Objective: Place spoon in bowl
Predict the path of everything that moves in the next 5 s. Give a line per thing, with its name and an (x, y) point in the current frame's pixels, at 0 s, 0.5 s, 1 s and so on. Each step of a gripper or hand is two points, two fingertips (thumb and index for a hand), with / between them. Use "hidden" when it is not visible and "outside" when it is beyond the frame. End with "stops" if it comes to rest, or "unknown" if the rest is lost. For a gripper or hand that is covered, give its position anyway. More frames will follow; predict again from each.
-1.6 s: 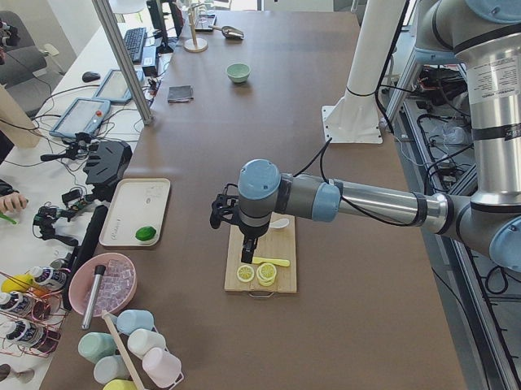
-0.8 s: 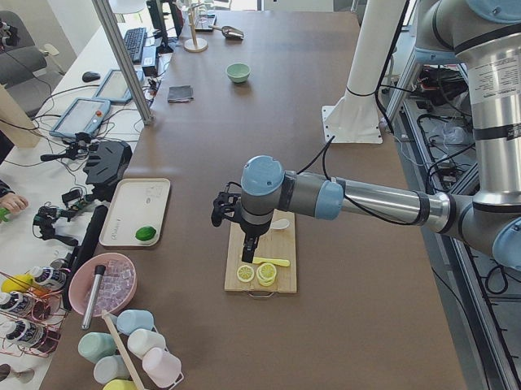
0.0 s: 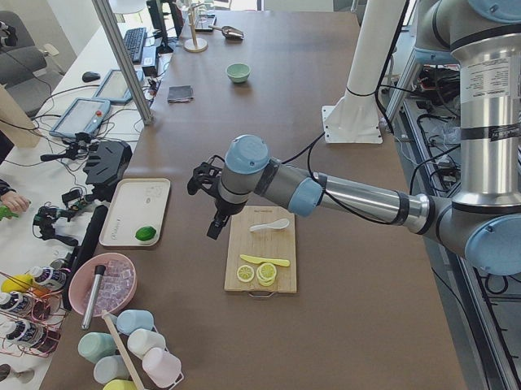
green bowl: (238, 73) (238, 73) (238, 73) (238, 73) (238, 73) (239, 76) (243, 82) (250, 96) (257, 112) stops
human hand: (30, 203)/(26, 210) (31, 204)/(28, 211) (32, 205)/(29, 211) outside outside outside outside outside outside (6, 217)/(7, 223) (9, 217)/(11, 224)
robot's left gripper: (212, 234)/(227, 210) (210, 226)/(226, 203) (213, 231)/(230, 208) (213, 232)/(231, 209) (213, 234)/(230, 211) (213, 236)/(230, 213) (214, 236)/(231, 213) (215, 236)/(232, 213) (216, 237)/(233, 214) (217, 236)/(234, 213) (231, 233)/(241, 208)
robot's right gripper: (263, 1)/outside (257, 15)/(257, 9) (252, 46)/(254, 41) (246, 67)/(250, 61) (244, 71)/(247, 67) (244, 71)/(244, 70) (243, 75)/(244, 75) (259, 93)/(259, 92) (263, 108)/(263, 107) (256, 105)/(260, 101) (250, 75)/(254, 67)

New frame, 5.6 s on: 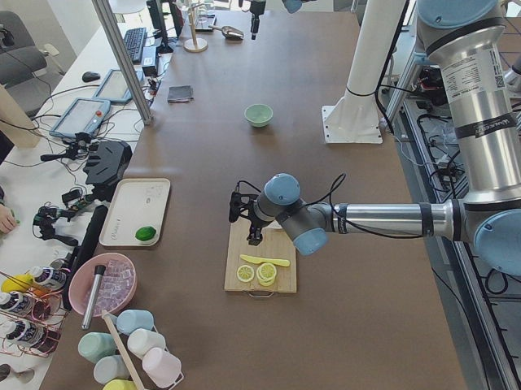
white spoon: (271, 225) (271, 225) (271, 225) (269, 220) (261, 203) (254, 186) (251, 166) (252, 143) (254, 121) (253, 116) (252, 117)
robot's left gripper: (249, 239)/(251, 216) (257, 236)/(257, 215) (261, 236)/(262, 217) (263, 237)/(263, 222) (262, 231)/(262, 226) (253, 209)/(253, 205) (244, 151)/(244, 148) (253, 121)/(252, 119) (251, 115)/(250, 112) (252, 118)/(249, 103) (253, 127)/(254, 112)
robot's right gripper: (254, 44)/(253, 37) (260, 28)/(258, 21) (261, 27)/(258, 21) (261, 26)/(258, 20) (261, 26)/(258, 20) (261, 25)/(258, 19) (262, 24)/(260, 17) (264, 22)/(263, 16) stops

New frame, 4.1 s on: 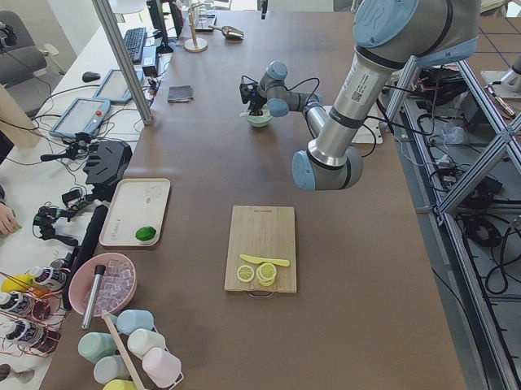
robot's left gripper: (250, 115)/(250, 112) (252, 118)/(251, 102) (251, 132)/(253, 117) (236, 178)/(243, 159) (225, 231)/(236, 209) (245, 251)/(254, 224) (251, 271)/(256, 242) (251, 276)/(255, 246) (253, 278)/(256, 247) (256, 279)/(260, 248) (258, 278)/(261, 247)
robot's right gripper: (264, 22)/(263, 16) (264, 23)/(264, 16) (266, 23)/(267, 16) (271, 13)/(272, 7) (275, 5)/outside stops

